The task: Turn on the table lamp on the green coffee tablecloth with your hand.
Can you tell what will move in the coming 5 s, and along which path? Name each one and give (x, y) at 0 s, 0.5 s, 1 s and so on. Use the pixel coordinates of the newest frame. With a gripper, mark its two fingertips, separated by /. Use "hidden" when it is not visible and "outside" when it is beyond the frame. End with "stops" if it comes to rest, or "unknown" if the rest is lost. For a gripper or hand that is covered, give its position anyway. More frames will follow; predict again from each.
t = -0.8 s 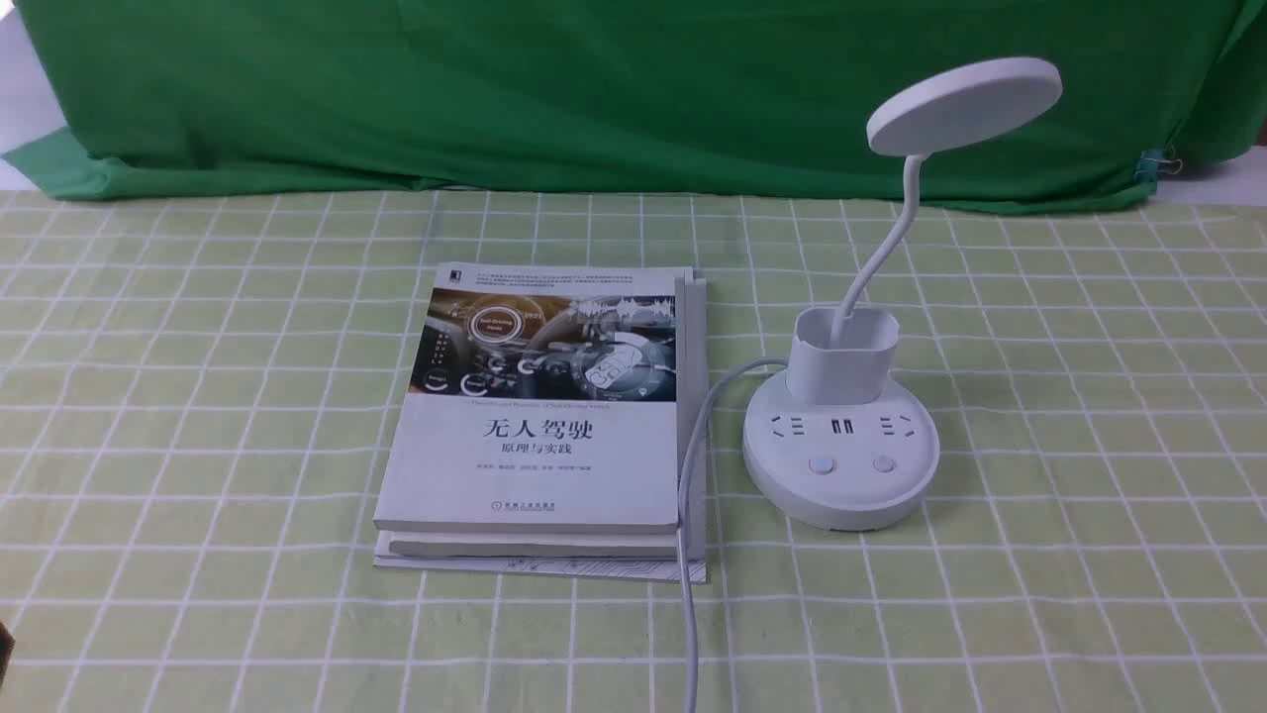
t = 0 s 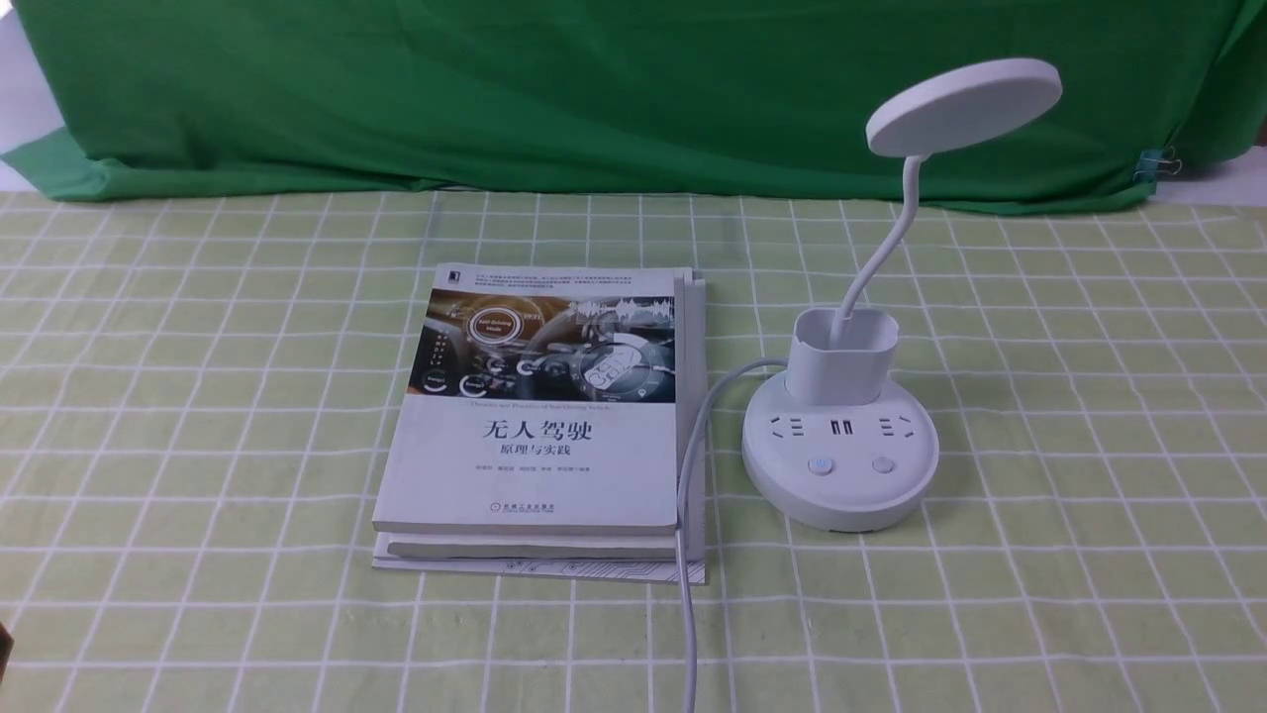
robot's right gripper: outside outside outside (1063, 472)/(1068, 471) (888, 436)/(891, 434) (889, 437)/(893, 436) (882, 453)/(885, 452) (893, 415)/(896, 413) (967, 471)/(971, 470) (1085, 539)/(1093, 537) (1088, 413)/(1101, 409)

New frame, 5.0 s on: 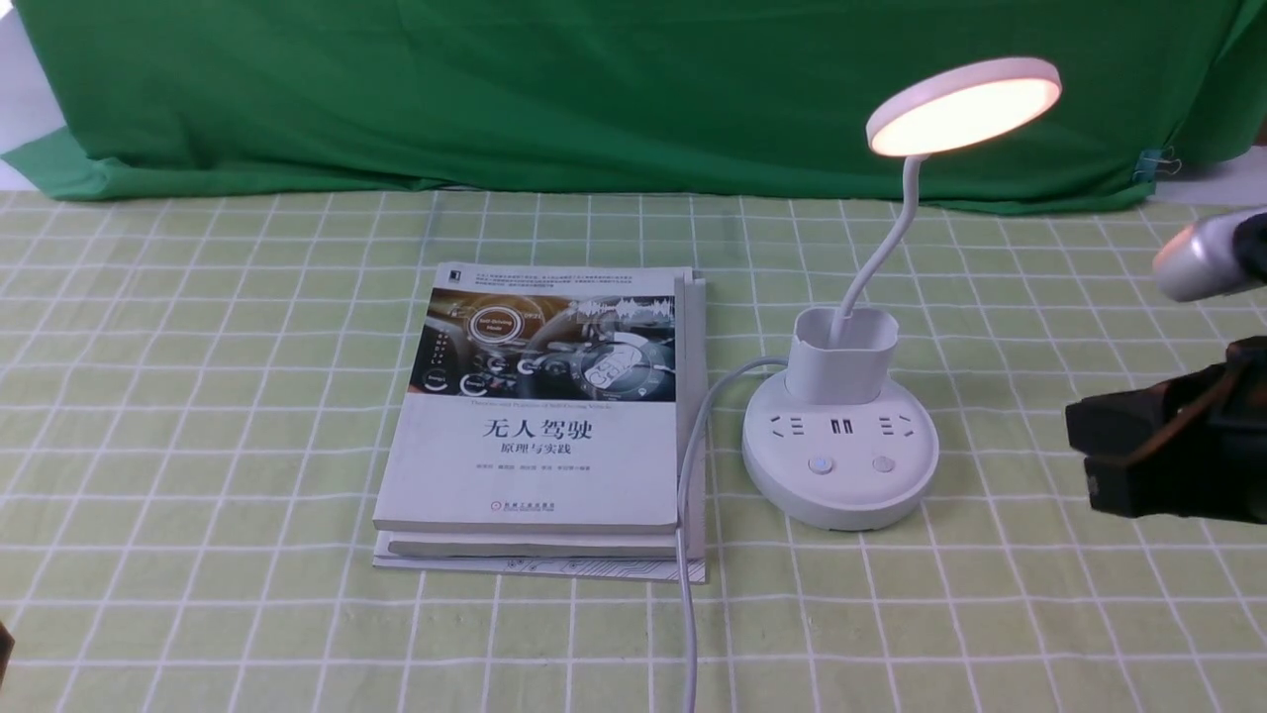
robot's right gripper: (1088, 413)/(1101, 409) outside outside outside outside outside outside stops

